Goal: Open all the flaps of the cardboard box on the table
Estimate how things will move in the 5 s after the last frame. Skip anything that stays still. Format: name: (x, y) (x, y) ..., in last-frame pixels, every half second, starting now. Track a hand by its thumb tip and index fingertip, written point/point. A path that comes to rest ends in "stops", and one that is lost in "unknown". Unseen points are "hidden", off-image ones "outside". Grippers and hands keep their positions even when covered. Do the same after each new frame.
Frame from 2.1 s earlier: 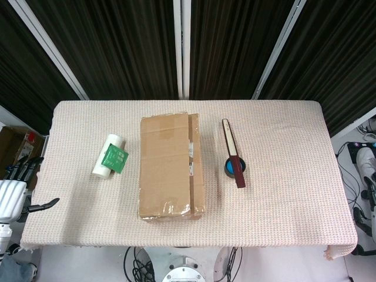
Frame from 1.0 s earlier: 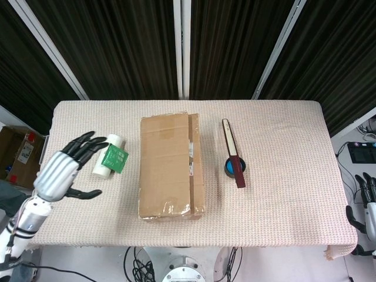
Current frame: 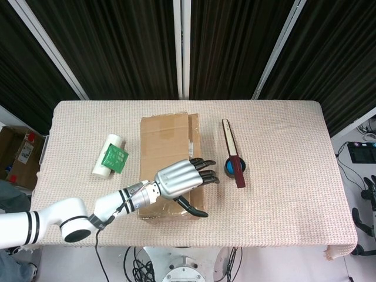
left robot hand: (207, 215)/(219, 181) (203, 215)/(212, 182) (194, 211)/(204, 177) (183, 204)/(192, 167) (156, 191)/(166, 146) (116, 181)/(119, 135) (63, 180)/(52, 137) (43, 198)/(23, 157) (37, 203)/(16, 162) stops
right robot hand: (354, 209)/(365, 178) (352, 207)/(362, 177) (350, 208)/(360, 177) (349, 207)/(359, 177) (347, 207)/(356, 176) (340, 203)/(347, 172) (320, 189)/(320, 158) (230, 181)/(201, 153) (175, 189)/(147, 173) (165, 192)/(145, 183) (167, 190)/(148, 181)

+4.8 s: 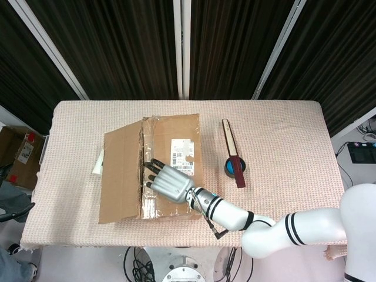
dark red folded fan: (234, 154) (234, 154) (234, 154) (234, 154) (231, 151) (221, 145) stops
left robot hand: (35, 204)/(12, 164) (36, 203)/(15, 163) (42, 202)/(23, 163) (51, 201)/(33, 161) (54, 200)/(37, 160) (57, 200)/(41, 160) (49, 201)/(32, 161) (46, 202)/(28, 161) (47, 203)/(29, 162) (51, 201)/(34, 160) (53, 201)/(36, 159)
right robot hand: (166, 192)/(147, 184) (169, 187)/(150, 176) (187, 175)/(170, 160) (223, 167)/(207, 154) (257, 159)/(241, 149) (240, 164)/(217, 139) (203, 166)/(181, 146) (189, 168)/(170, 153) (193, 165)/(173, 149) (197, 168)/(175, 150) (199, 187)/(172, 168)

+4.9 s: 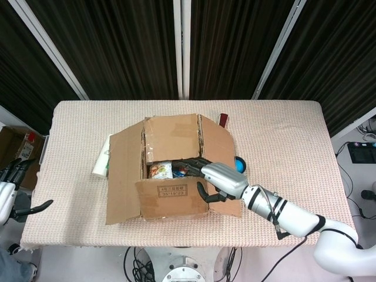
left robot hand: (53, 201)/(35, 159) (54, 201)/(37, 160) (60, 196)/(45, 153) (122, 180)/(117, 130) (172, 168)/(178, 123) (165, 167)/(182, 129) (168, 155)/(183, 118) (162, 120)/(171, 82) (155, 103)/(162, 63) (140, 119)/(141, 77) (126, 147)/(122, 102)
right robot hand: (199, 183)/(172, 164) (201, 212)/(170, 194) (221, 202)/(190, 181) (303, 161)/(292, 127) (361, 160)/(359, 150) (361, 162)/(362, 151) (356, 161)/(354, 145) (353, 159)/(351, 144) (356, 160)/(353, 144) (359, 169)/(363, 155) (360, 179)/(374, 167)

